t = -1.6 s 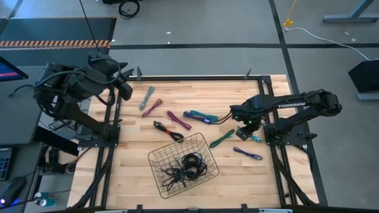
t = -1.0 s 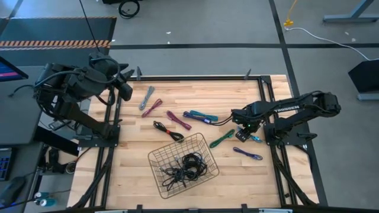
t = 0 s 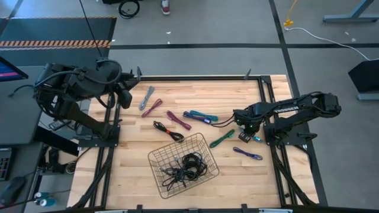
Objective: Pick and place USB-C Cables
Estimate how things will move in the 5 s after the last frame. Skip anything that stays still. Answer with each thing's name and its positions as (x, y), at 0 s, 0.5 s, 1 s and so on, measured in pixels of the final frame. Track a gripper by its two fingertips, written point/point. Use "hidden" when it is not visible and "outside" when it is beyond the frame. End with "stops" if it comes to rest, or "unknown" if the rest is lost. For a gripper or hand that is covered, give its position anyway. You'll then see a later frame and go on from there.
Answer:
light turquoise cable bundle: (250, 134) (236, 121) (221, 108) (200, 139) (191, 151) (189, 156) stops
robot's left gripper: (134, 76)/(139, 82) (136, 79)/(140, 85) (136, 79)/(140, 85) (136, 81)/(140, 87) (137, 83)/(141, 89) (137, 83)/(141, 89) (137, 83)/(141, 89) (137, 83)/(141, 89) (137, 83)/(141, 89) (141, 87)/(145, 94) (165, 90)/(168, 96)
robot's right gripper: (248, 136)/(249, 136) (234, 123)/(234, 123) (220, 111)/(220, 111) (200, 141)/(200, 141) (193, 152)/(193, 152) (189, 157)/(188, 156) (186, 155)/(186, 154) (188, 160)/(187, 158) (187, 160)/(186, 156) (198, 117)/(198, 113) (224, 78)/(226, 73)

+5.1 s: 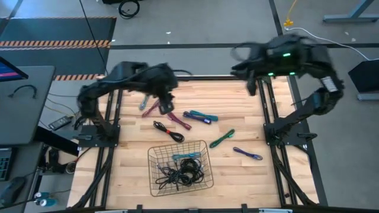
robot's left gripper: (172, 91)/(174, 97) (180, 97)/(182, 102) (179, 92)/(181, 96) (194, 88)/(196, 93) (194, 92)/(196, 99) (201, 105)/(202, 112) (202, 111)/(203, 117) (201, 115)/(202, 122) (199, 117)/(199, 123) stops
robot's right gripper: (230, 73)/(232, 69) (262, 63)/(262, 59) (265, 66)/(265, 60) stops

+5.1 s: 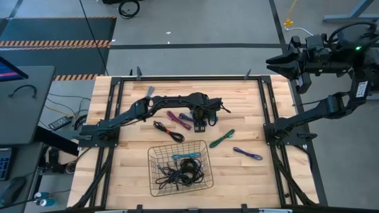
dark blue cable bundle: (193, 119) (190, 121) (180, 123) (172, 137) (168, 160) (172, 165) (179, 166) (181, 166) (183, 164) (184, 159) (185, 157)
robot's left gripper: (199, 120)/(199, 126) (197, 121)/(197, 122) (193, 116)/(194, 116) (181, 135)/(181, 136) (178, 159)/(179, 160) (188, 163)/(188, 164) (191, 165)/(192, 165) (191, 168)/(191, 169) (192, 164)/(193, 170) (186, 152)/(190, 160) (179, 136)/(184, 143)
robot's right gripper: (266, 67)/(266, 62) (267, 67)/(266, 62) (266, 66)/(266, 61) (265, 67)/(264, 62) (259, 70)/(258, 65) (252, 73)/(251, 68) (249, 73)/(249, 68) (250, 75)/(249, 71) (251, 79)/(249, 74) (250, 83)/(250, 78) (226, 107)/(227, 103)

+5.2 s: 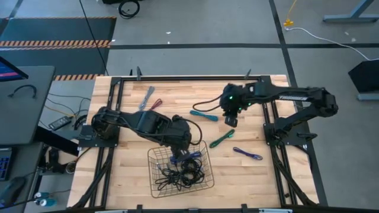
green cable bundle: (222, 138) (222, 139) (223, 140) (223, 141) (225, 138) (223, 131) (206, 145) (189, 166) (185, 171) (187, 170) (188, 169)
robot's left gripper: (178, 137)/(182, 144) (177, 138)/(182, 146) (177, 138)/(182, 146) (177, 138)/(182, 146) (177, 138)/(182, 146) (175, 133)/(180, 141) (163, 118)/(167, 125) (158, 116)/(162, 124) stops
robot's right gripper: (223, 116)/(224, 111) (224, 133)/(225, 128) (222, 143)/(221, 138) (223, 146)/(221, 141) (222, 142)/(222, 142) (223, 131)/(223, 130) (208, 146)/(207, 145) (188, 171)/(188, 170) (187, 171)/(187, 170) (188, 172)/(186, 166) (189, 137)/(188, 131)

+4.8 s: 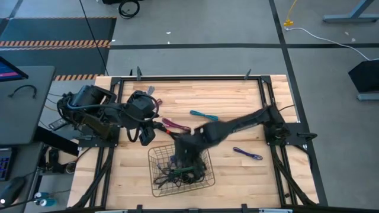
teal cable bundle: (204, 115) (204, 115) (204, 115) (204, 114) (202, 113) (201, 112) (196, 128) (186, 163) (182, 173) stops
robot's right gripper: (185, 161)/(182, 154) (193, 117)/(193, 111) (211, 120)/(212, 115) (210, 121)/(211, 116) (211, 118)/(211, 117) (211, 113)/(211, 112) (206, 131)/(206, 131) (197, 166)/(197, 165) (191, 172)/(191, 171) (192, 172)/(191, 169) (191, 169)/(188, 161)

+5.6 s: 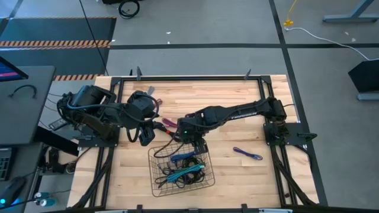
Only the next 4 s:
light turquoise cable bundle: (185, 156) (185, 156) (186, 155) (186, 153) (192, 146) (197, 137) (198, 134) (198, 136) (198, 140)
dark blue cable bundle: (185, 156) (185, 156) (186, 155) (186, 153) (193, 146) (197, 137) (199, 133) (199, 136) (199, 140)
green cable bundle: (189, 169) (189, 169) (189, 168) (190, 166) (196, 159) (199, 150) (200, 147) (200, 149) (200, 154)
teal cable bundle: (184, 173) (184, 173) (185, 172) (186, 169) (191, 160) (195, 151) (196, 148) (196, 150) (195, 154)
wire basket: (181, 167) (181, 167) (182, 167) (183, 165) (189, 156) (193, 146) (194, 142) (194, 144) (192, 148)
tangled black cables: (181, 174) (181, 174) (182, 173) (183, 171) (188, 162) (192, 153) (193, 149) (192, 151) (191, 156)
robot's right gripper: (192, 143)/(189, 135) (191, 146)/(188, 138) (191, 145)/(190, 140) (192, 142)/(192, 142) (200, 135)/(200, 134) (204, 124)/(204, 123) (208, 127)/(208, 127) (205, 129)/(205, 125) (198, 126)/(198, 122)

